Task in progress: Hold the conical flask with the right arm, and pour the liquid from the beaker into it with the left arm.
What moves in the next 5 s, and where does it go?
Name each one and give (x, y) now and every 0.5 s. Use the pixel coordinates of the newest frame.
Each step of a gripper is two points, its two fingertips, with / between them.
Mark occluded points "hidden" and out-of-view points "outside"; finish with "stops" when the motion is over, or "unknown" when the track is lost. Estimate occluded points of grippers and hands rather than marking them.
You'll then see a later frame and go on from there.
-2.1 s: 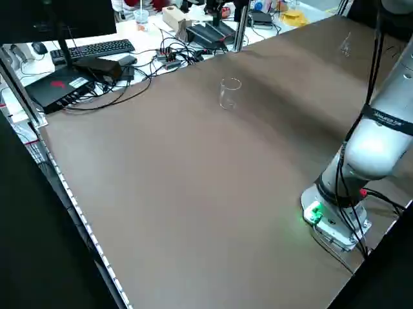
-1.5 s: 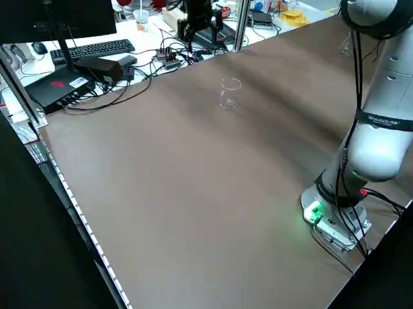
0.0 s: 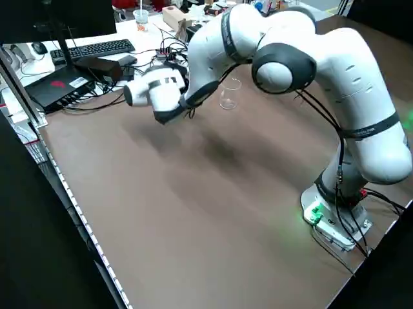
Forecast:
glass conical flask: hidden hidden hidden (345, 46) (345, 46) (345, 46) (343, 45) (336, 42) (331, 41) hidden hidden
left gripper: (188, 72)/(204, 84) (197, 78)/(213, 90) (206, 84)/(223, 96) (214, 89)/(232, 102) (216, 89)/(234, 100) (218, 88)/(236, 99) (220, 87)/(238, 98) (223, 85)/(240, 96) (229, 79)/(245, 89) (242, 58)/(258, 68) (255, 43)/(272, 52)
right gripper: outside outside outside (350, 28)/(364, 32) (349, 31)/(360, 34) (348, 33)/(356, 37) (344, 34)/(350, 38) (337, 31)/(343, 35) (332, 30)/(338, 33) outside outside

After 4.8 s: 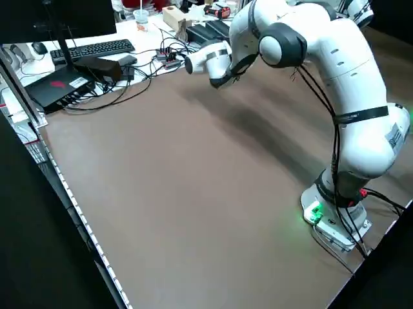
clear glass beaker: hidden hidden (285, 36) (291, 36) (299, 37) (307, 39) (309, 43) (312, 47) (310, 51) (309, 54) (310, 55)
glass conical flask: hidden hidden (294, 62) (294, 65) (294, 68) (294, 70) stops
left gripper: (250, 46)/(267, 55) (263, 39)/(279, 48) (276, 32)/(292, 40) (285, 30)/(300, 40) (295, 29)/(306, 44) (306, 30)/(310, 50) (311, 34)/(309, 54) (316, 38)/(308, 57) (317, 43)/(303, 59) (318, 46)/(300, 60) (319, 48)/(300, 60)
right gripper: outside outside (295, 46)/(299, 50) (294, 50)/(299, 54) (294, 53)/(299, 58) (294, 56)/(299, 60) stops

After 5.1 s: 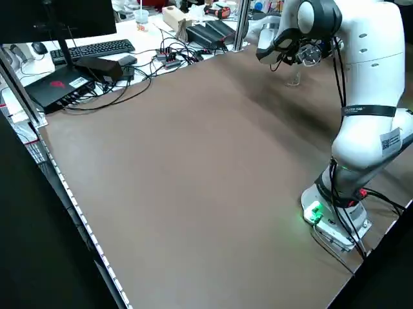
clear glass beaker: (310, 55) (309, 55) (309, 54) (310, 53) (312, 52) (310, 51) (309, 49) (304, 49) (286, 58) (264, 76) (250, 87)
left gripper: (319, 48)/(299, 60) (319, 48)/(299, 60) (318, 47)/(299, 59) (319, 46)/(300, 59) (320, 45)/(301, 59) (312, 45)/(307, 56) (305, 44)/(313, 54) (295, 45)/(313, 53) (274, 52)/(289, 63) (254, 70)/(269, 80) (240, 82)/(256, 92)
right gripper: (294, 59)/(299, 63) (294, 59)/(299, 63) (294, 59)/(299, 63) (294, 59)/(299, 63) (294, 59)/(299, 64) (294, 59)/(299, 63) (294, 59)/(299, 63) (294, 58)/(299, 62) (294, 55)/(299, 59) (309, 43)/(314, 47) (322, 36)/(327, 40)

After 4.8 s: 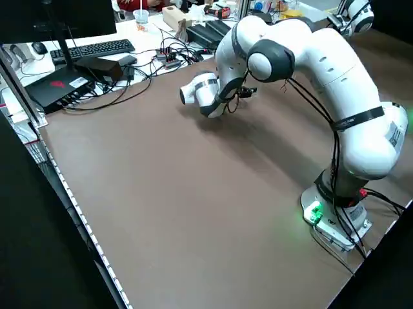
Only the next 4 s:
left gripper: (241, 80)/(257, 90) (238, 84)/(254, 95) (235, 87)/(250, 99) (229, 82)/(244, 96) (217, 62)/(232, 76) (215, 50)/(232, 55) (222, 48)/(243, 35) (222, 39)/(244, 31) (223, 29)/(245, 26)
right gripper: (318, 36)/(323, 40) (328, 36)/(334, 39) (339, 35)/(344, 39) (346, 35)/(352, 39) outside outside outside outside outside

